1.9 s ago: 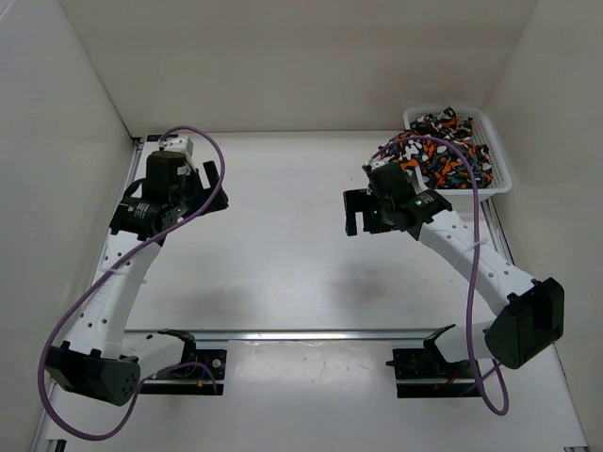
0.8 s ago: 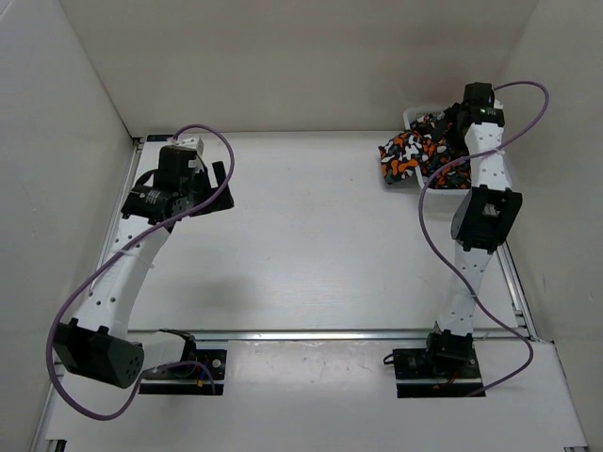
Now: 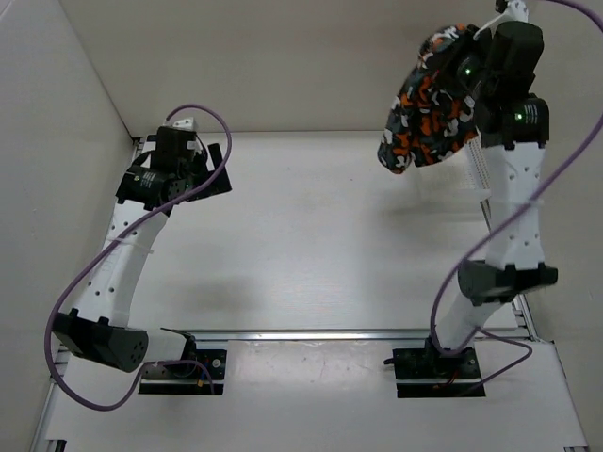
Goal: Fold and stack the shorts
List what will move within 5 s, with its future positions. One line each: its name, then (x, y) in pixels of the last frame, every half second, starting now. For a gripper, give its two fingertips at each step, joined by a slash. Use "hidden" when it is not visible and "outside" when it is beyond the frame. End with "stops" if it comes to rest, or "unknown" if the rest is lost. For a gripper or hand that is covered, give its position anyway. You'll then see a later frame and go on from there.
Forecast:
orange camouflage shorts: (433, 105) (347, 185) (293, 234) (293, 234) (299, 226) (303, 222) (294, 258) (299, 264) (302, 265) (304, 244) (304, 239)
robot's left gripper: (194, 193)/(228, 184) (182, 193)/(216, 182) (206, 260)/(234, 246) (220, 274)/(245, 260) (234, 230)/(234, 230) (182, 186)/(182, 186) (211, 147)/(240, 137) (205, 246)/(235, 232) (230, 291)/(246, 283) (243, 234)/(259, 228) (197, 262)/(222, 244)
robot's right gripper: (429, 60)/(429, 60) (323, 200)/(355, 199) (371, 220)/(376, 221) (346, 245)/(375, 250) (347, 221)/(347, 221) (403, 184)/(403, 184) (359, 164)/(390, 166) (373, 236)/(403, 243) (377, 281)/(397, 298) (380, 268)/(402, 290) (373, 283)/(389, 302)

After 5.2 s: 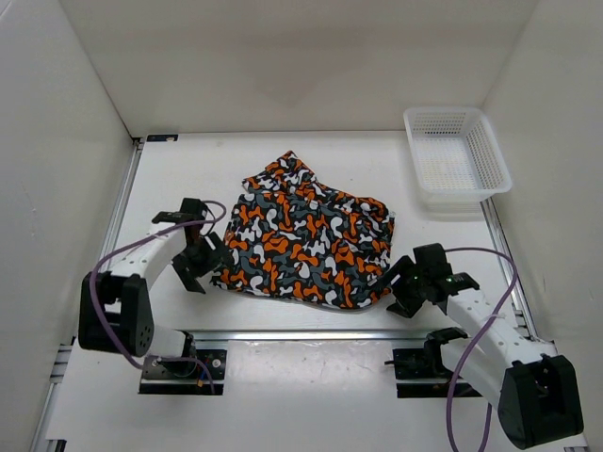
orange camouflage shorts: (304, 239) (306, 239) (306, 218) (315, 172) (274, 231) (281, 248) (286, 235) (274, 207) (281, 226) (285, 234) (286, 237)
robot's left gripper: (205, 290)/(231, 272) (226, 281)/(226, 281) (226, 244)/(226, 244) (167, 129)/(167, 129) (77, 165)/(77, 165) (177, 122)/(177, 122) (203, 131)/(203, 131) (199, 135)/(199, 135) (215, 234)/(215, 234) (201, 267)/(227, 248) (203, 248)/(224, 234)
robot's right gripper: (372, 286)/(387, 306) (371, 285)/(382, 301) (383, 255)/(383, 255) (427, 155)/(427, 155) (465, 186)/(465, 186) (407, 182)/(407, 182) (360, 172)/(360, 172) (359, 158)/(359, 158) (378, 224)/(378, 224) (372, 228)/(399, 238) (364, 228)/(388, 240)

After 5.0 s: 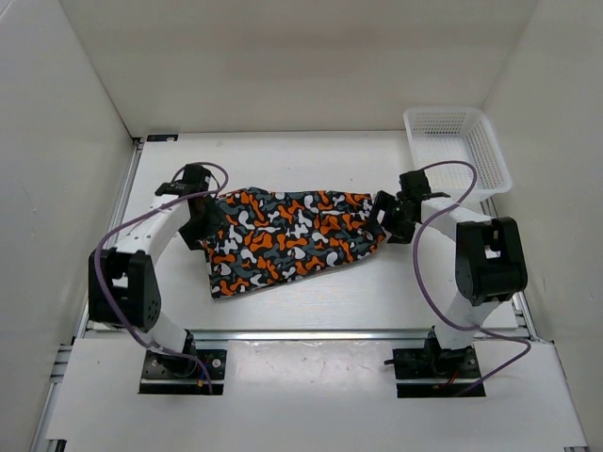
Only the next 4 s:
orange camouflage shorts: (286, 237) (282, 236) (290, 231) (289, 225) (271, 235) (265, 235) stops
robot's left gripper: (203, 248)/(224, 234) (202, 239)/(222, 226) (204, 241)/(204, 241) (222, 243)/(222, 243) (223, 242)/(223, 242) (220, 242)/(221, 242) (192, 219)/(195, 217) (243, 203)/(243, 203) (239, 213)/(240, 212)
robot's right gripper: (364, 228)/(388, 240) (360, 221)/(362, 222) (379, 214)/(379, 214) (354, 180)/(354, 180) (269, 205)/(269, 205) (239, 218)/(246, 217) (246, 225)/(249, 224) (284, 212)/(284, 212) (283, 228)/(293, 227)

